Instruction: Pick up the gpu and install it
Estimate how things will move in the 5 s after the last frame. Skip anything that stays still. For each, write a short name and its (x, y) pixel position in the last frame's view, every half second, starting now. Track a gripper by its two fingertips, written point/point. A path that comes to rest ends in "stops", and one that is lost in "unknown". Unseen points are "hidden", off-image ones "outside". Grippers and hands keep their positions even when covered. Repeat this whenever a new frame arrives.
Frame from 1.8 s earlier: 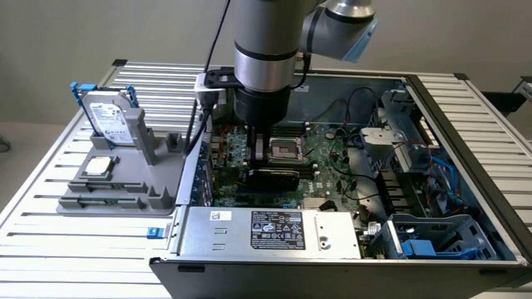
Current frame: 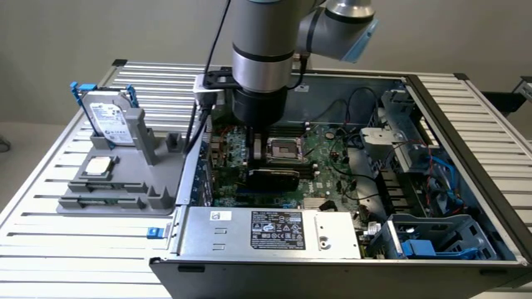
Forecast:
gripper: (254, 166)/(254, 166) (253, 166)/(253, 167) (252, 167)/(252, 167) (251, 167)/(251, 168) (251, 167)/(251, 168) (251, 166)/(251, 166) (250, 163)/(251, 163) (251, 158)/(251, 158) (252, 155)/(252, 156) (254, 154)/(254, 154) (257, 153)/(257, 154)

